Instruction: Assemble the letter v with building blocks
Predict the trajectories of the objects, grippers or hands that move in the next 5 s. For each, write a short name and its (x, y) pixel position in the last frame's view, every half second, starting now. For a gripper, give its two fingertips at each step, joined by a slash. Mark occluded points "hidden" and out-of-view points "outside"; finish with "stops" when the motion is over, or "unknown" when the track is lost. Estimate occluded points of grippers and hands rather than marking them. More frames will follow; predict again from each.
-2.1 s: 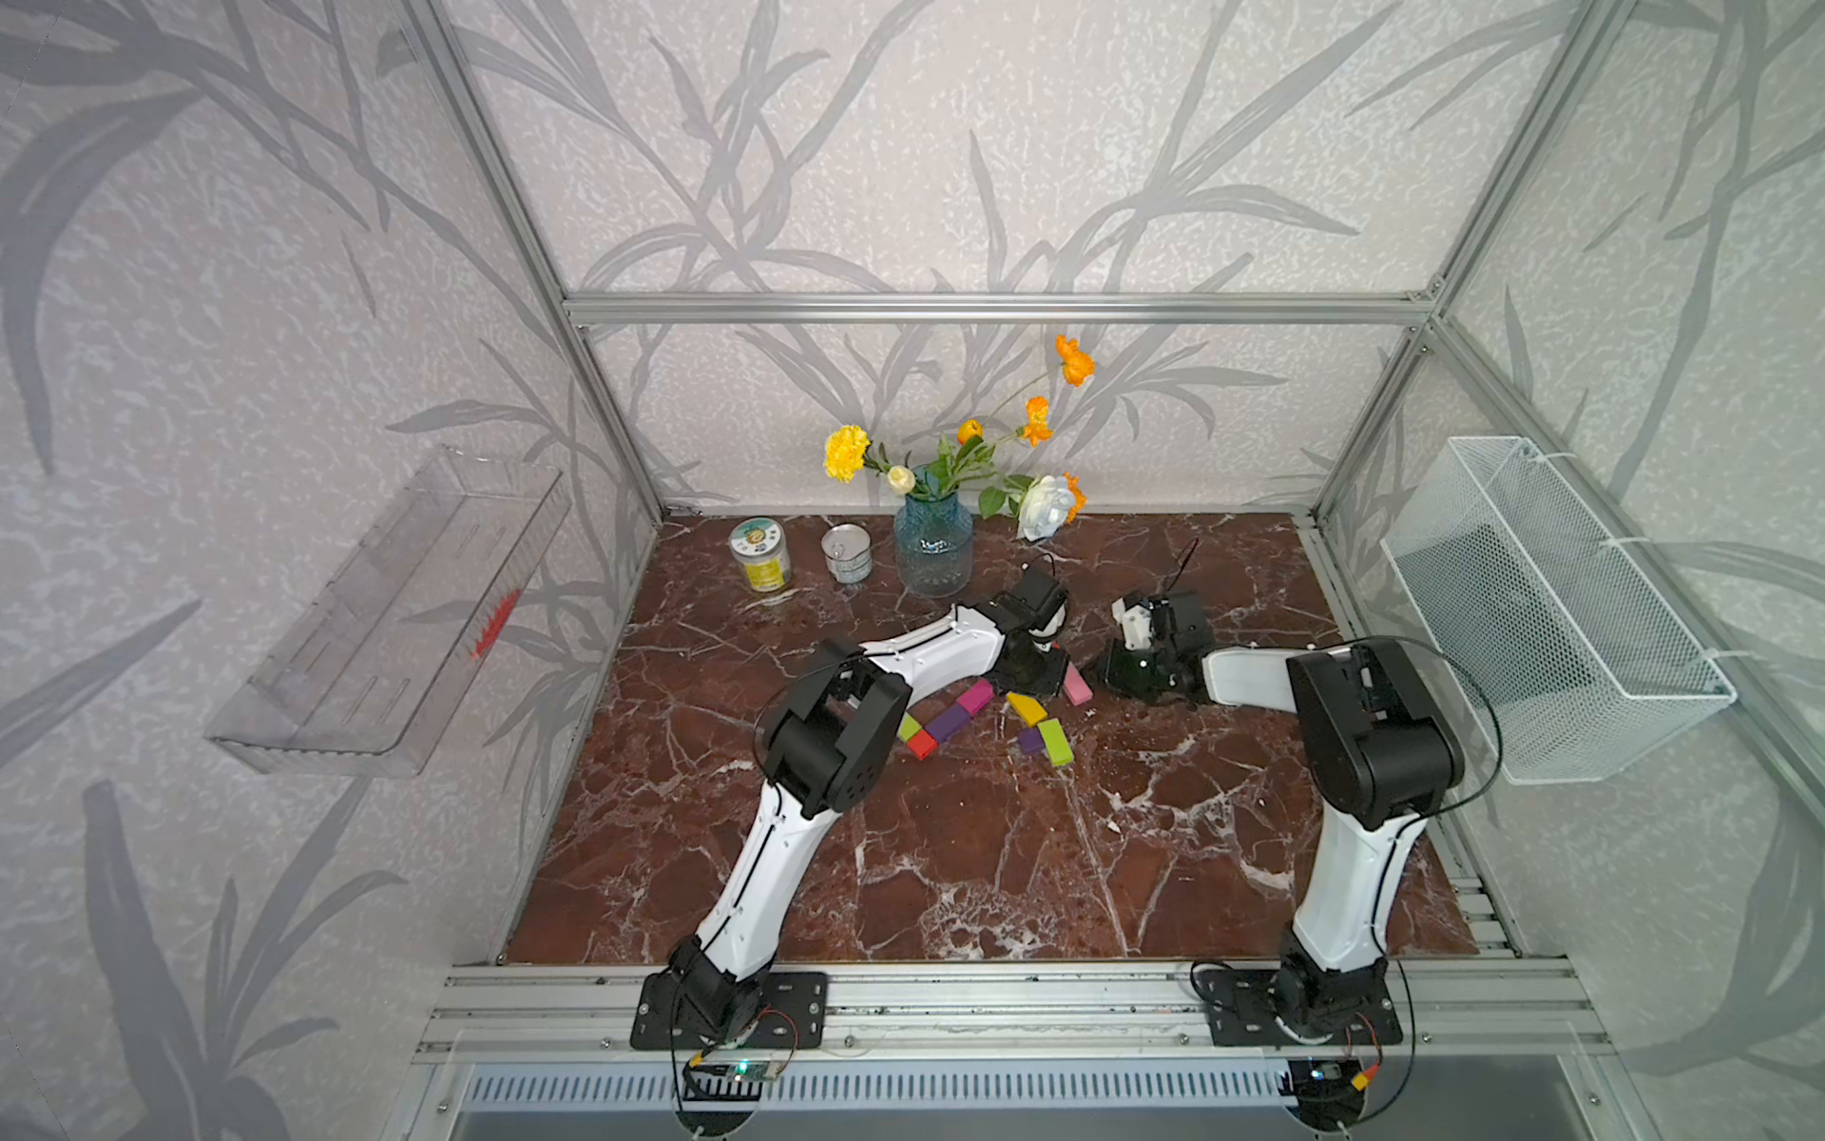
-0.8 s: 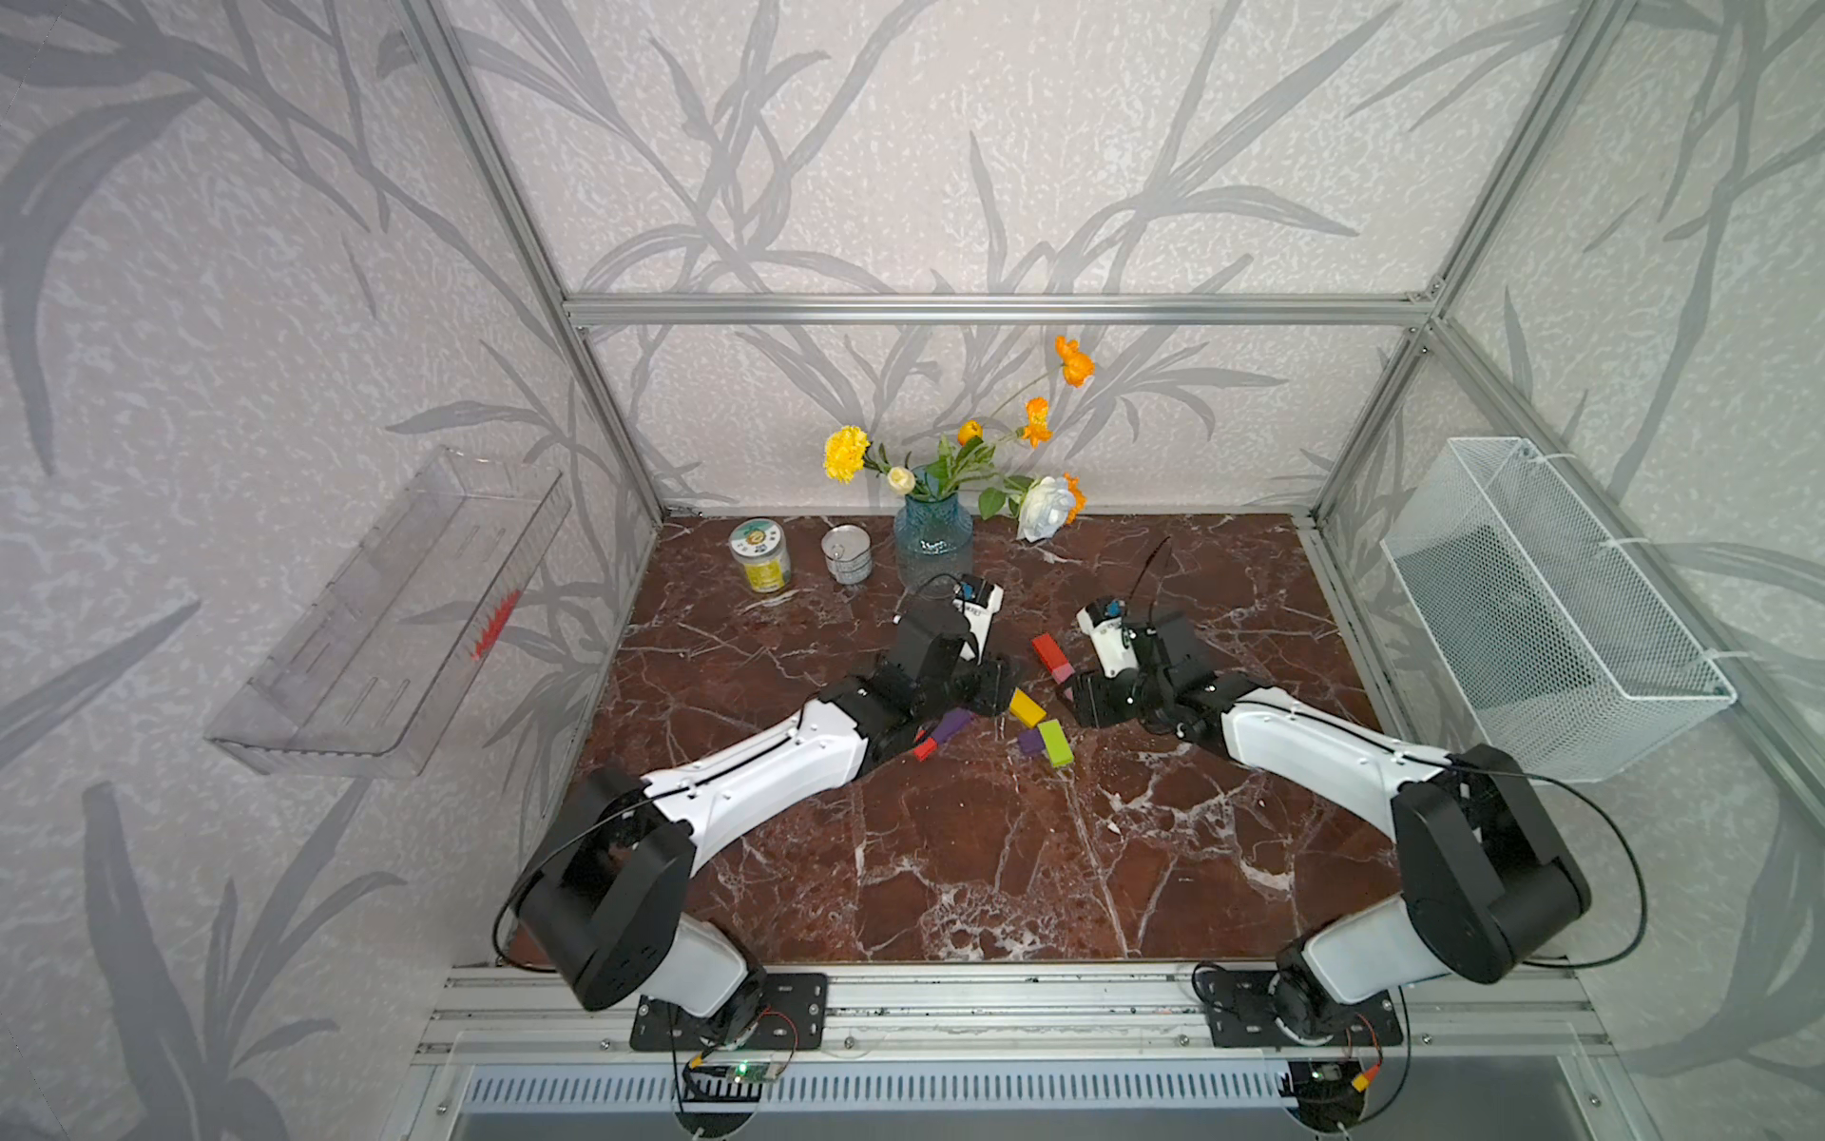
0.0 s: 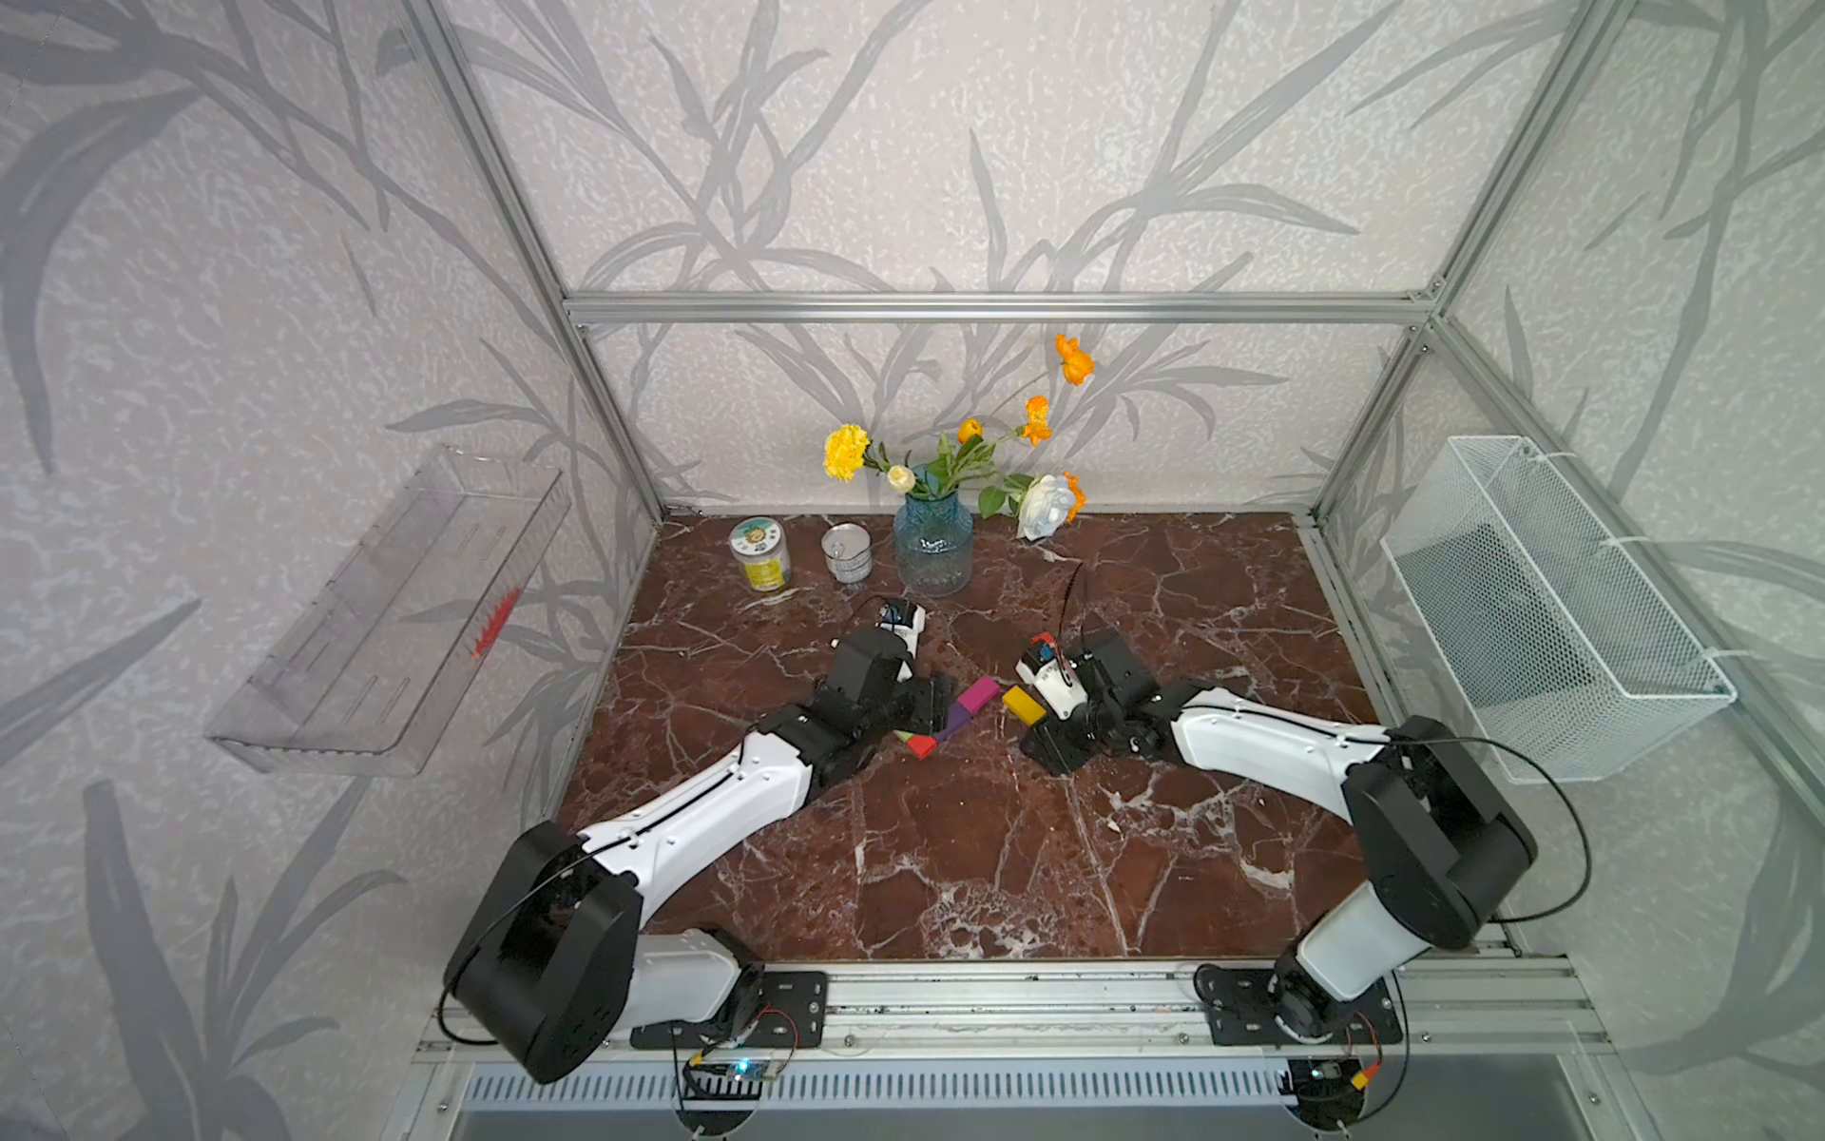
robot's left gripper: (910, 678)/(953, 684) (911, 685)/(954, 691) (909, 686)/(952, 692) (907, 686)/(950, 692) (909, 687)/(952, 692) (912, 688)/(954, 694) (942, 690)/(979, 694) (1000, 682)/(1035, 689) (1016, 691)/(1047, 698) (1021, 697)/(1050, 702) (1050, 697)/(1057, 698)
robot's right gripper: (1024, 750)/(1054, 727) (1009, 755)/(1037, 738) (1016, 764)/(1045, 747) (1012, 758)/(1041, 741) (1014, 757)/(1038, 740) (1025, 755)/(1041, 744) (1062, 709)/(1079, 700) (1089, 727)/(1107, 719) (1097, 735)/(1115, 729) (1092, 736)/(1121, 731) (1118, 742)/(1123, 743)

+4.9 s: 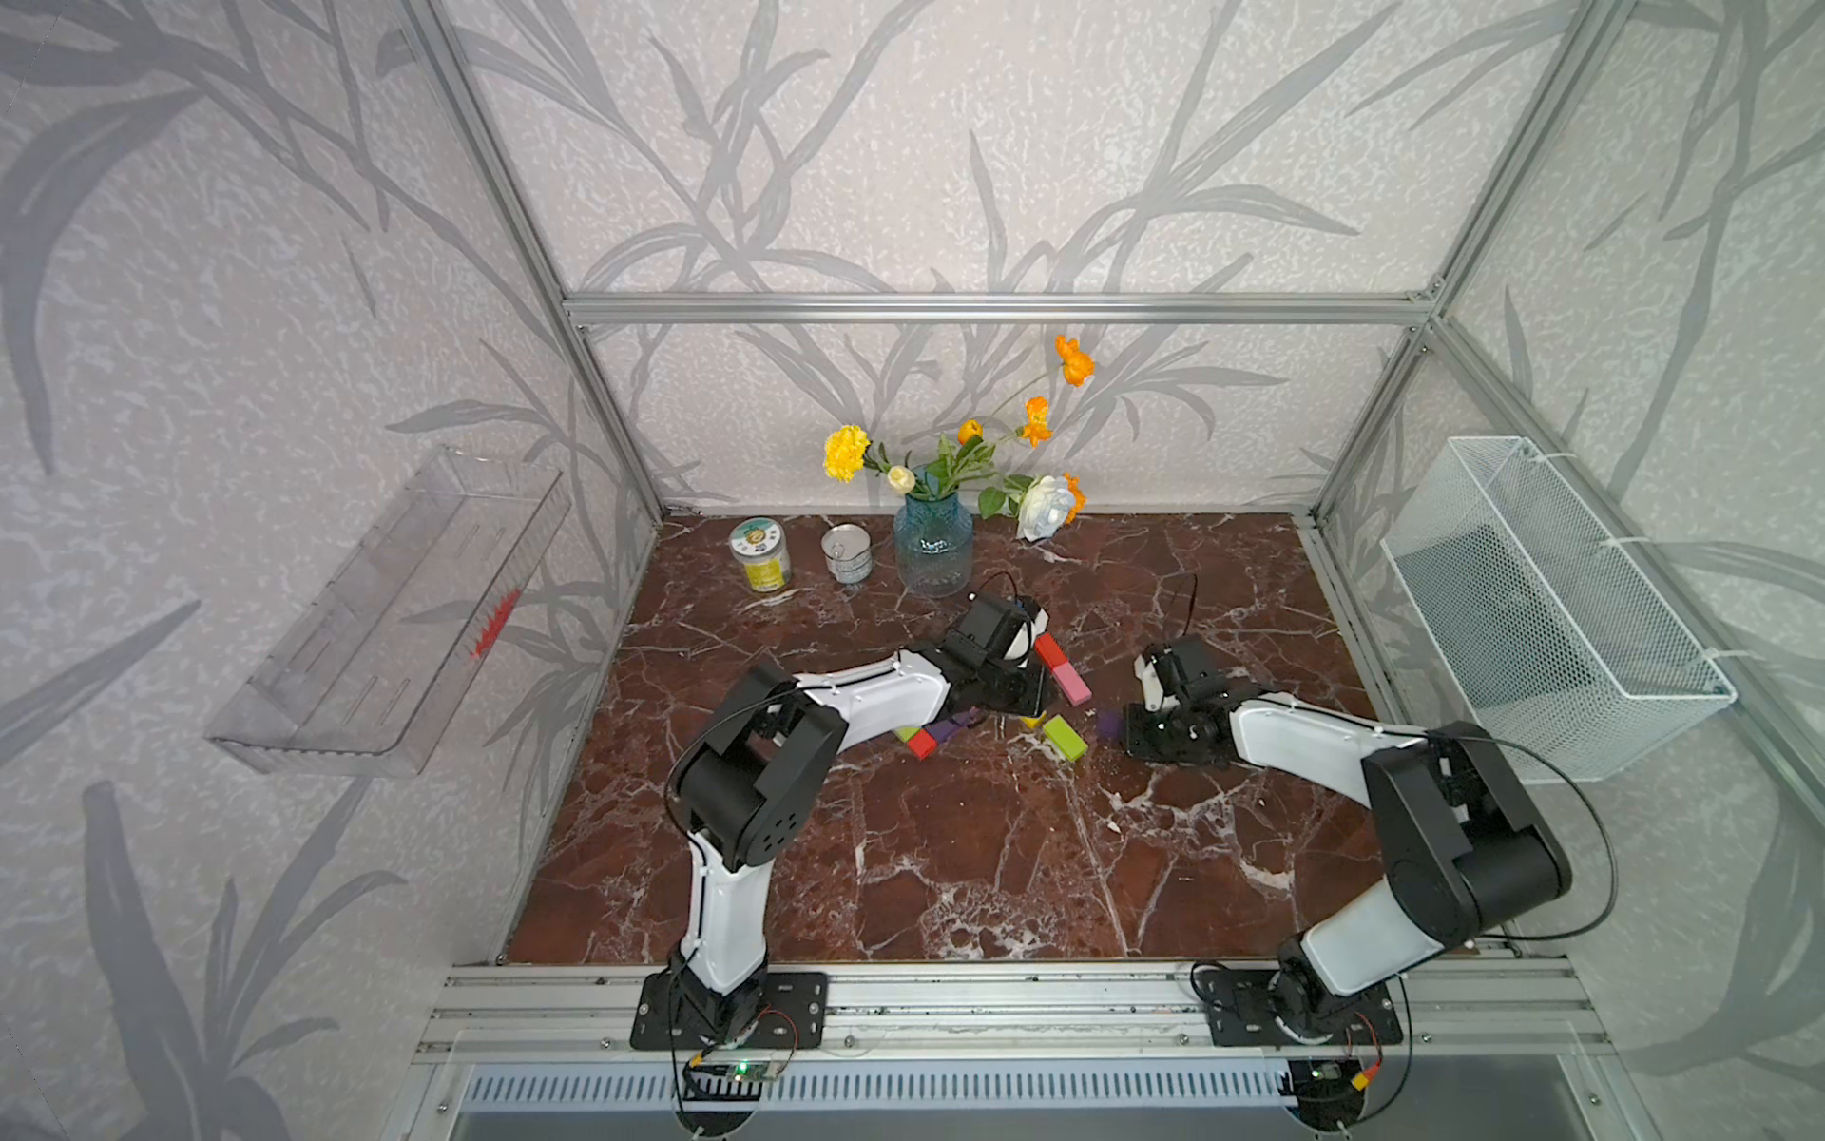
robot's left gripper: (1044, 695)/(1056, 697) (1051, 710)/(1051, 710) (1058, 711)/(1058, 711) (1059, 716)/(1060, 716) (1064, 714)/(1065, 714) (1062, 718)/(1062, 718) (1061, 720)/(1061, 720) (1042, 702)/(1063, 708) (944, 649)/(991, 659) (891, 660)/(939, 662) (892, 671)/(938, 670)
robot's right gripper: (1121, 742)/(1129, 743) (1107, 734)/(1109, 735) (1091, 727)/(1093, 727) (1108, 727)/(1110, 728) (1110, 708)/(1112, 709) (1101, 700)/(1103, 701) (1100, 698)/(1103, 699) (1091, 684)/(1122, 683) (1041, 724)/(1079, 697) (1008, 712)/(1041, 683) (1006, 718)/(1037, 691)

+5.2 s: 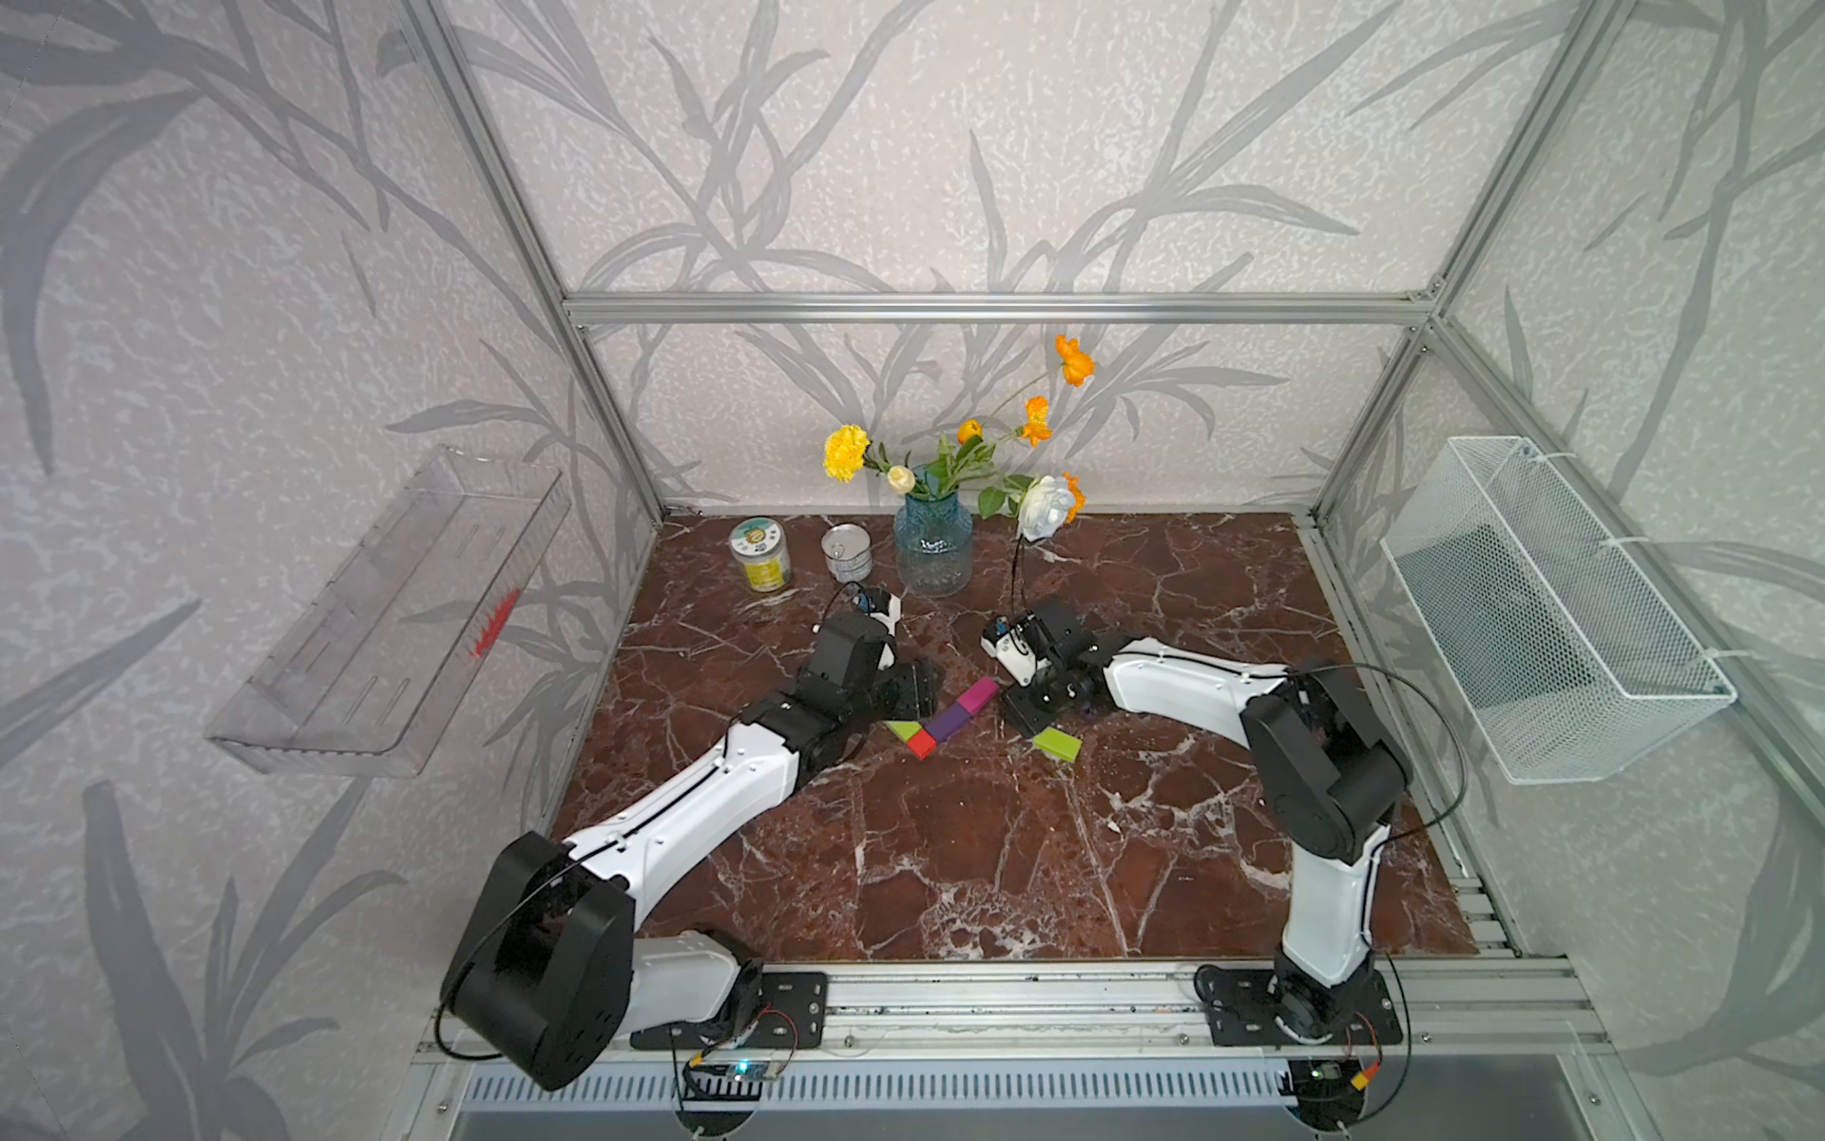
robot's left gripper: (894, 674)/(940, 673) (893, 676)/(938, 675) (900, 685)/(944, 684) (926, 672)/(965, 671) (996, 658)/(1034, 661) (1030, 648)/(1067, 654) (1057, 661)/(1092, 669) (1078, 669)/(1100, 676) (1117, 668)/(1122, 670) (1120, 683)/(1126, 687) (1113, 680)/(1121, 685)
robot's right gripper: (1002, 718)/(1032, 692) (1012, 720)/(1024, 708) (1015, 714)/(1029, 702) (1037, 691)/(1053, 679) (1112, 684)/(1131, 679) (1131, 682)/(1150, 681) (1125, 701)/(1144, 703) (1146, 693)/(1175, 702) (1173, 703)/(1175, 704) (1147, 695)/(1149, 696) (1141, 695)/(1143, 696)

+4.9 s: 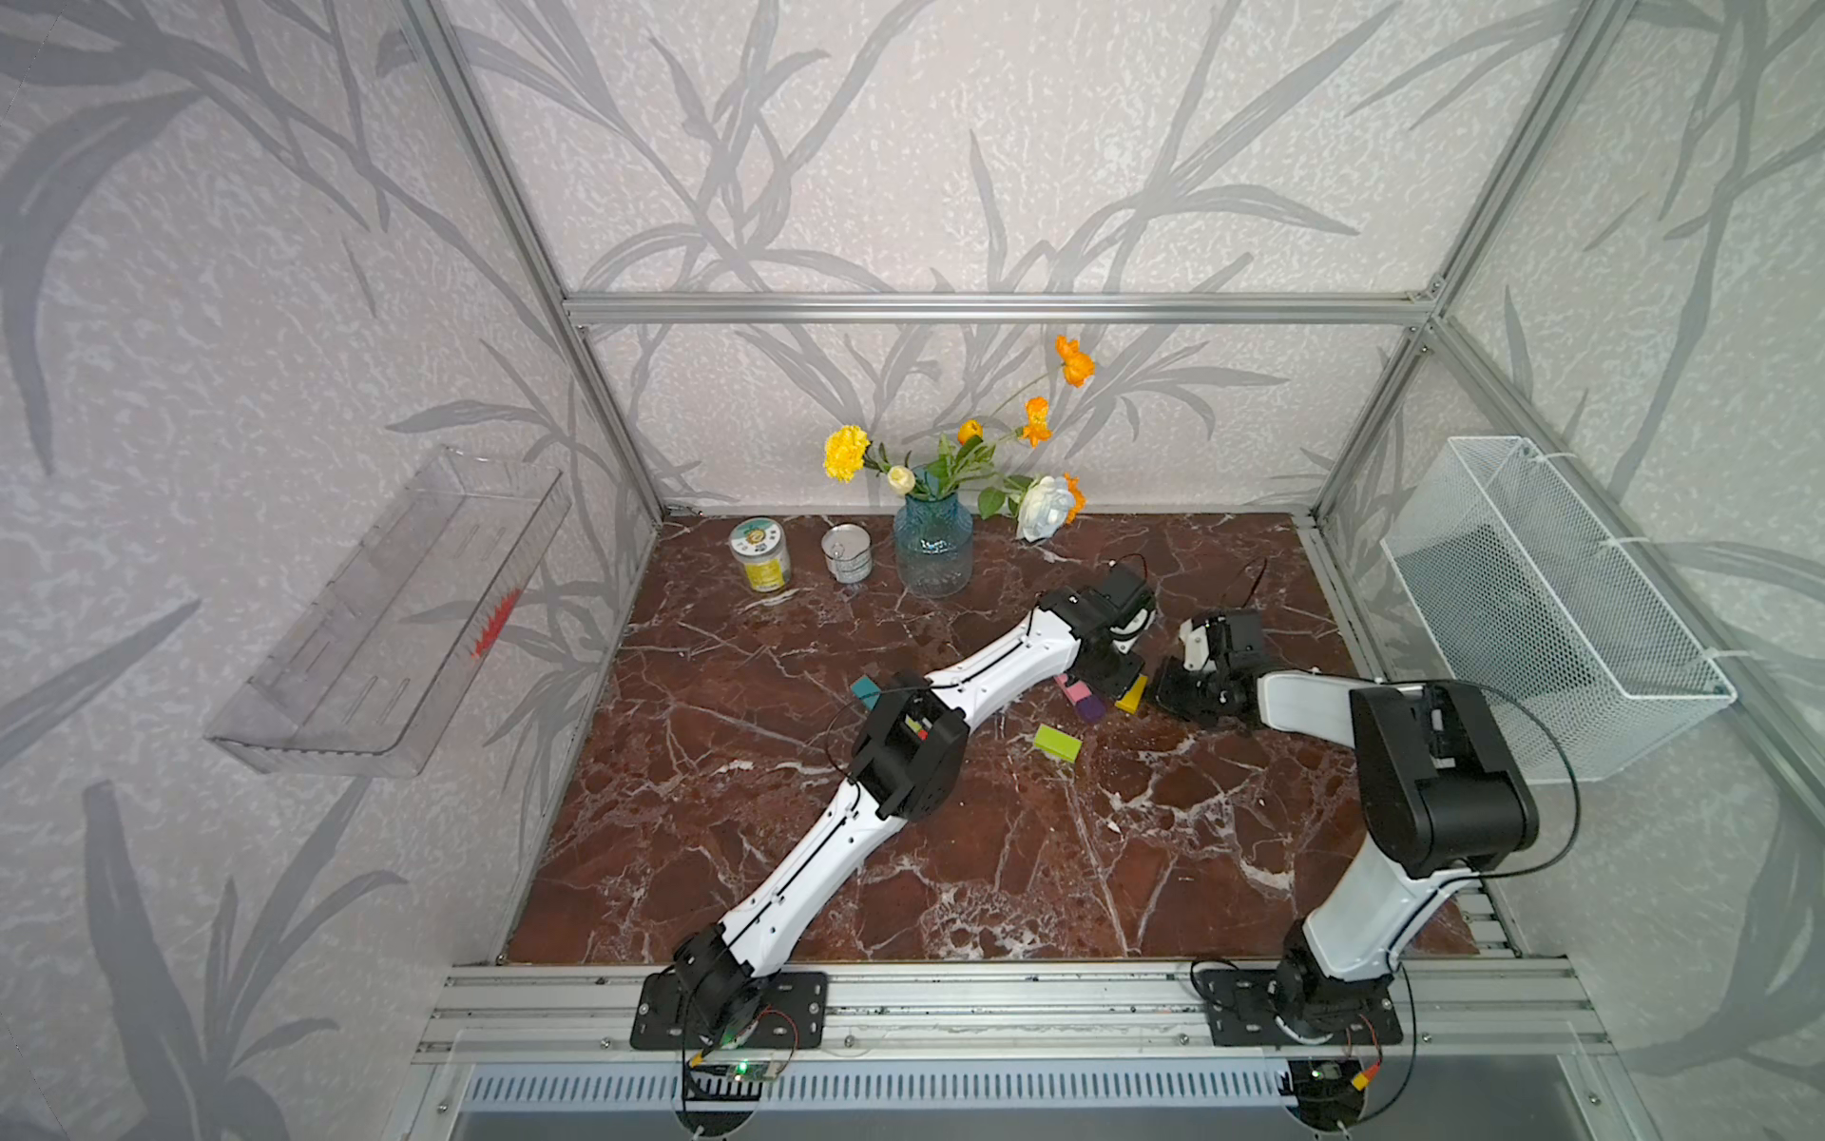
robot's left gripper: (1114, 681)/(1123, 686) (1110, 677)/(1118, 682) (1109, 676)/(1115, 679) (1109, 674)/(1114, 677) (1118, 655)/(1118, 655) (1066, 668)/(1066, 669) (1048, 714)/(1049, 715) (1053, 714)/(1054, 714) stops
robot's right gripper: (1143, 695)/(1144, 696) (1134, 699)/(1136, 699) (1128, 701)/(1129, 702) (1128, 702)/(1130, 703) (1147, 681)/(1148, 681) (1135, 655)/(1136, 655) (1133, 659)/(1134, 660) (1133, 670)/(1135, 671) stops

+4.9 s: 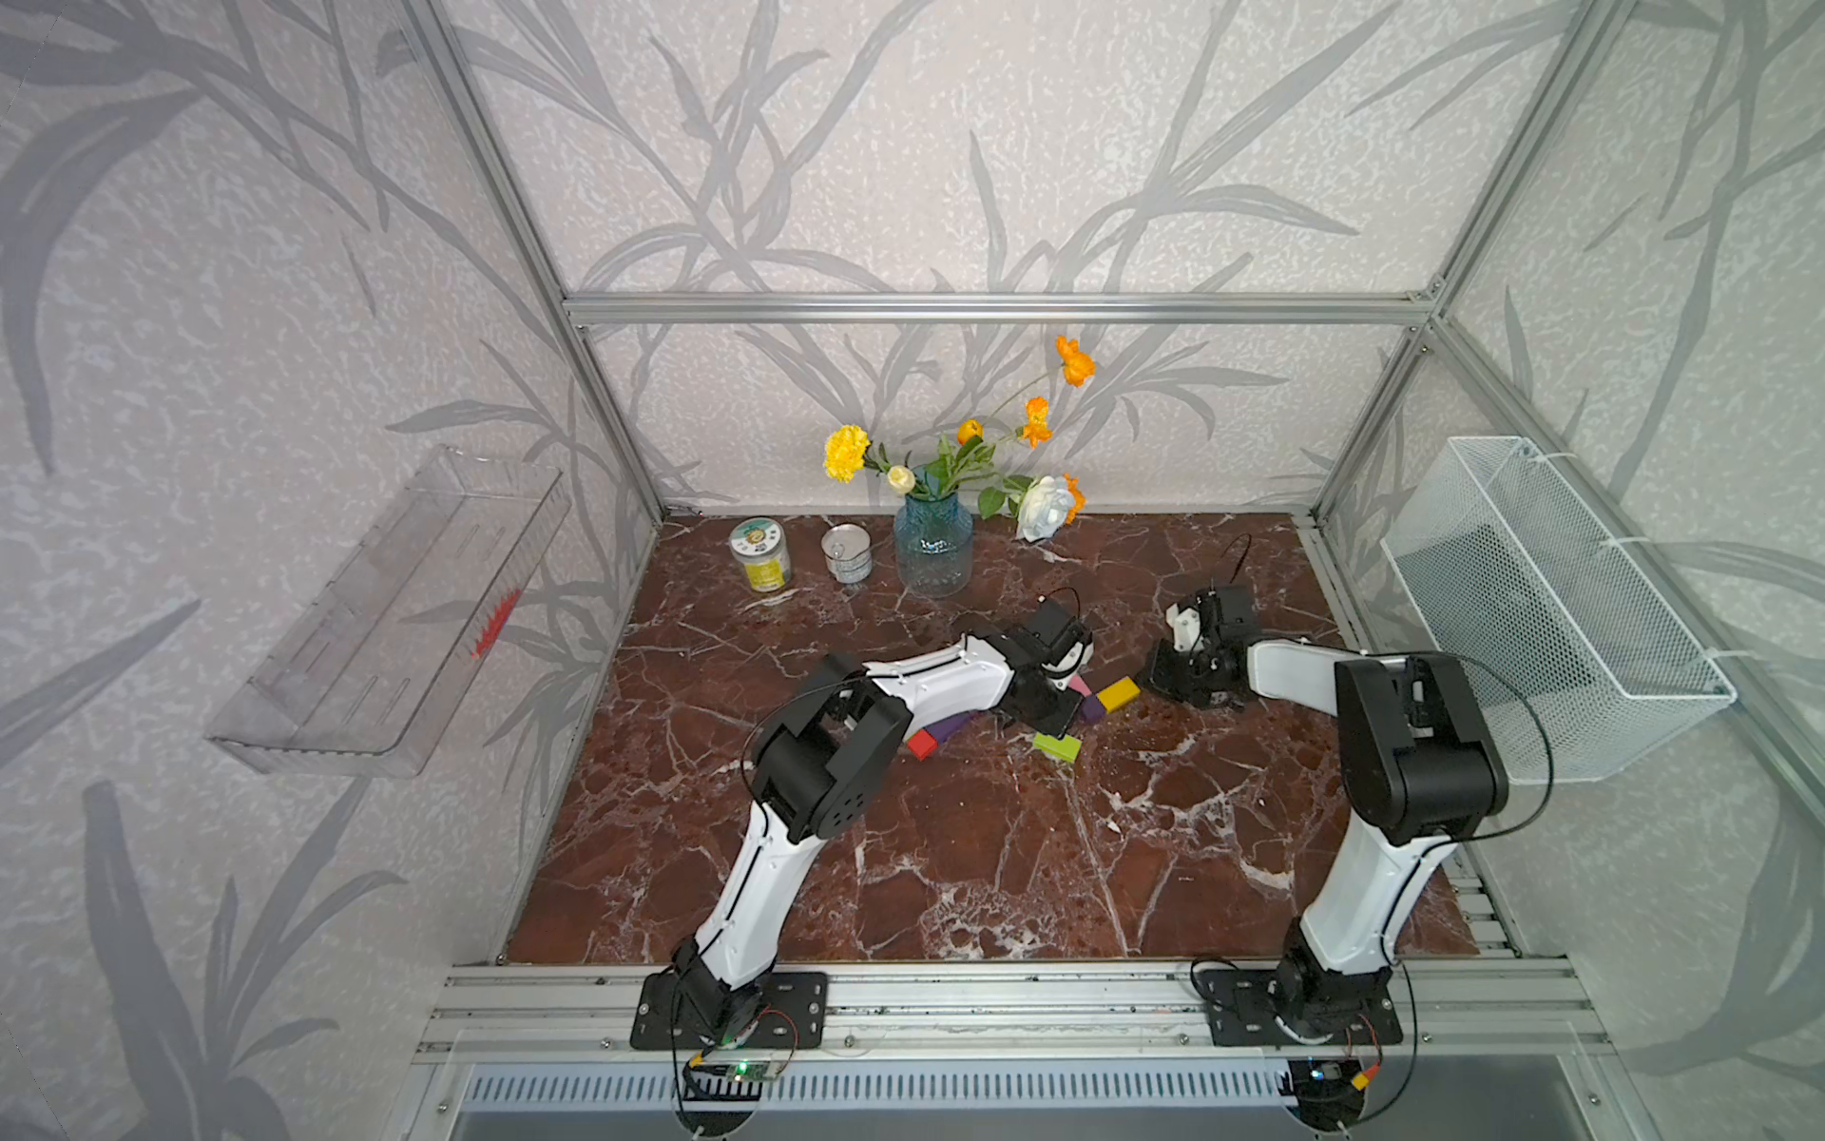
robot's left gripper: (1062, 722)/(1062, 722) (1065, 722)/(1065, 722) (1066, 723)/(1066, 723) (1065, 720)/(1065, 720) (1037, 676)/(1060, 690) (988, 662)/(1029, 688) (947, 678)/(986, 691) (948, 691)/(986, 699) stops
robot's right gripper: (1136, 681)/(1137, 681) (1134, 680)/(1136, 681) (1132, 679)/(1134, 680) (1140, 680)/(1142, 680) (1124, 663)/(1149, 662) (1080, 718)/(1111, 699) (1043, 739)/(1070, 715) (1038, 747)/(1061, 726) (1039, 753)/(1062, 733) (1049, 754)/(1062, 741) (1042, 723)/(1057, 711)

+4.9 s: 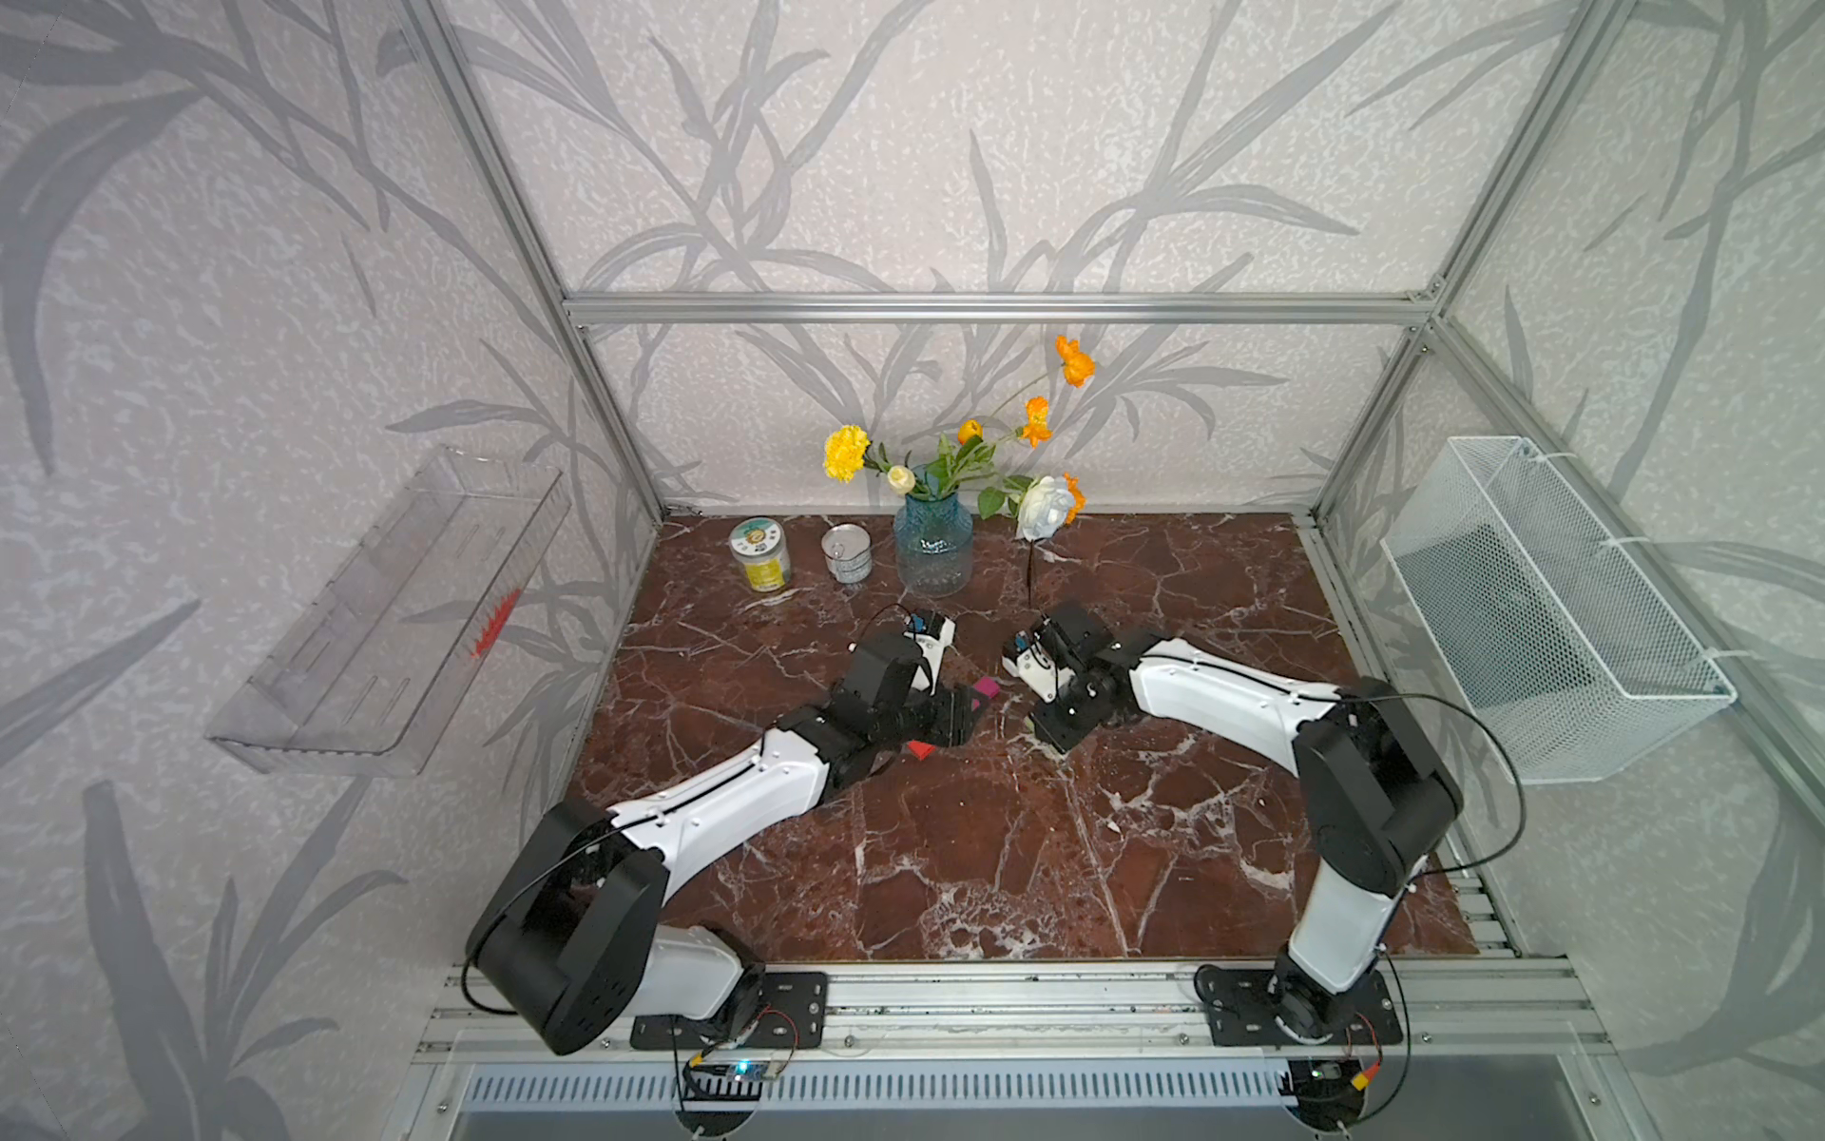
robot's left gripper: (948, 695)/(985, 703) (989, 668)/(1020, 676) (1024, 633)/(1054, 646) (1061, 619)/(1090, 639) (1082, 624)/(1109, 640) (1108, 631)/(1127, 640) (1132, 650)/(1143, 656) (1141, 658)/(1149, 664) (1146, 648)/(1150, 650) stops
robot's right gripper: (1041, 736)/(1055, 723) (1088, 691)/(1106, 683) (1146, 672)/(1166, 671) (1149, 673)/(1168, 675) (1147, 679)/(1165, 683) (1153, 669)/(1181, 678) (1168, 703)/(1170, 704) (1156, 698)/(1158, 699) (1153, 705)/(1154, 706) (1145, 701)/(1147, 702) (1141, 688)/(1143, 689)

